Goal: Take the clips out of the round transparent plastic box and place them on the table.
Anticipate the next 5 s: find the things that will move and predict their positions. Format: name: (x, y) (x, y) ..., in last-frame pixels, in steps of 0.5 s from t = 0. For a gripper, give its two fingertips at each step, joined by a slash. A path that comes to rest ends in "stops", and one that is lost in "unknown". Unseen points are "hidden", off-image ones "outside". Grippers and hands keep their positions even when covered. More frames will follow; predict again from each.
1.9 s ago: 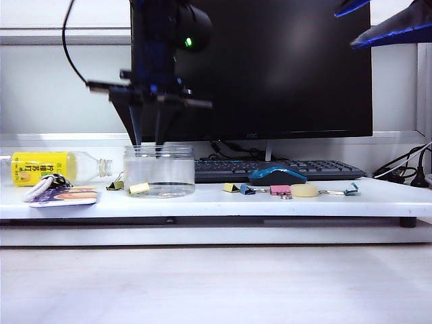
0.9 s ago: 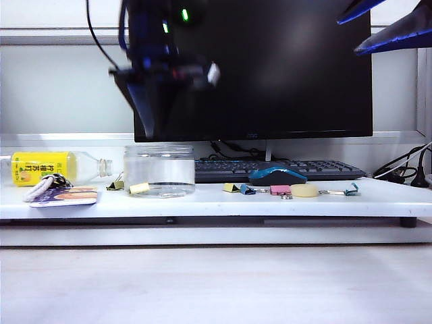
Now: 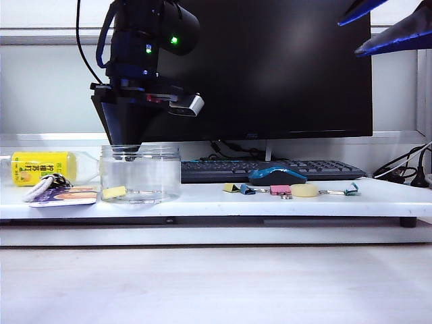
round transparent plastic box: (140, 174) (140, 174) (153, 173) (180, 171) (192, 171) (192, 171) (181, 171) (169, 172) (159, 172) (156, 172) (167, 172)
yellow binder clip: (114, 192) (114, 192) (128, 191) (157, 189) (171, 188) (171, 188) (159, 188) (145, 189) (135, 190) (132, 190) (143, 187)
robot's left gripper: (120, 158)/(131, 161) (122, 159)/(136, 162) (163, 165)/(178, 166) (204, 154)/(215, 151) (179, 139)/(192, 137) (171, 145)/(186, 144) (171, 166)/(189, 164) (150, 168)/(168, 168) (142, 187)/(163, 190) (145, 187)/(163, 189) (178, 186)/(179, 186)
robot's right gripper: (339, 22)/(357, 53) (339, 22)/(357, 53) (339, 22)/(357, 53) (342, 30)/(361, 58) (343, 32)/(362, 59) (343, 31)/(362, 59) (343, 31)/(362, 59) (343, 31)/(362, 59) (343, 32)/(362, 59) stops

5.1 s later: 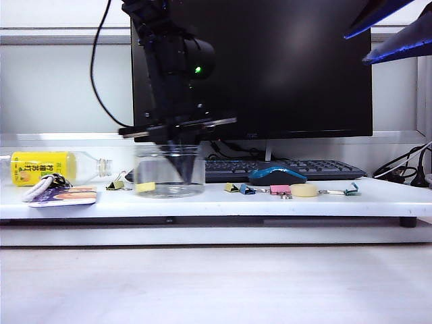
round transparent plastic box: (169, 171) (171, 171) (171, 171) (171, 171) (168, 171) (158, 171) stops
yellow binder clip: (145, 187) (146, 187) (146, 187) (146, 187) (144, 187) (134, 188) stops
robot's left gripper: (185, 185)/(187, 185) (158, 172)/(160, 172) (154, 164)/(158, 164) (148, 171)/(152, 171) (149, 178)/(153, 179) (143, 188)/(161, 190) (141, 188)/(160, 191) (143, 186)/(162, 189) (144, 183)/(163, 186) (146, 176)/(163, 179) (144, 175)/(160, 179)
robot's right gripper: (345, 35)/(364, 61) (342, 46)/(361, 71) (339, 45)/(358, 70) (338, 44)/(357, 68) stops

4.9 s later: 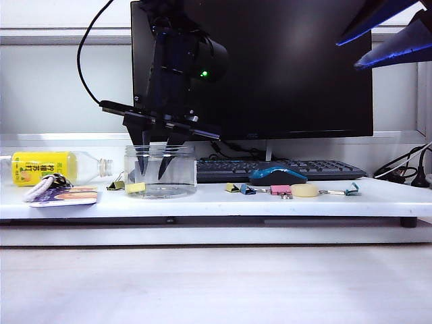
round transparent plastic box: (161, 171) (159, 171) (159, 171) (159, 171) (155, 171) (154, 171) (155, 171) (155, 171) (155, 171) (155, 171) (141, 172)
yellow binder clip: (136, 188) (134, 188) (134, 188) (134, 188) (130, 188) (129, 187) (130, 187) (130, 187) (130, 187) (130, 187) (118, 189)
robot's left gripper: (144, 175)/(160, 179) (137, 184)/(153, 189) (139, 186)/(156, 190) (143, 190)/(154, 192) (139, 192)/(141, 192) (147, 185)/(149, 185) (155, 179)/(157, 179) (143, 160)/(151, 162) (143, 164)/(151, 165) (140, 153)/(148, 154) (115, 175)/(125, 177)

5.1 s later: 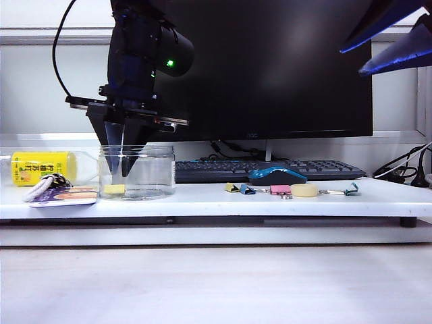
round transparent plastic box: (137, 173) (133, 173) (137, 173) (147, 173) (163, 171) stops
yellow binder clip: (115, 189) (113, 191) (115, 190) (128, 186) (156, 165) (169, 137) (207, 125) (227, 139) (225, 156) (227, 182) (227, 182)
robot's left gripper: (115, 175)/(125, 177) (116, 194)/(128, 196) (119, 202)/(124, 203) (141, 195)/(144, 195) (165, 166)/(167, 166) (173, 137)/(176, 137) (217, 119)/(220, 118) (236, 134)/(238, 133) (233, 156)/(236, 155) (224, 161)/(238, 158) (228, 73)/(241, 67)

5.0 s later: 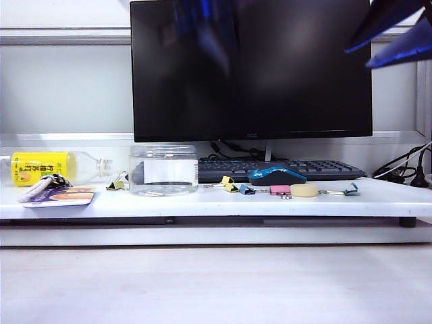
robot's left gripper: (228, 72)/(241, 67) outside outside outside outside outside outside outside outside (0, 45)/(5, 42) outside
robot's right gripper: (346, 49)/(367, 67) outside/(373, 2) outside outside outside outside outside outside outside outside outside

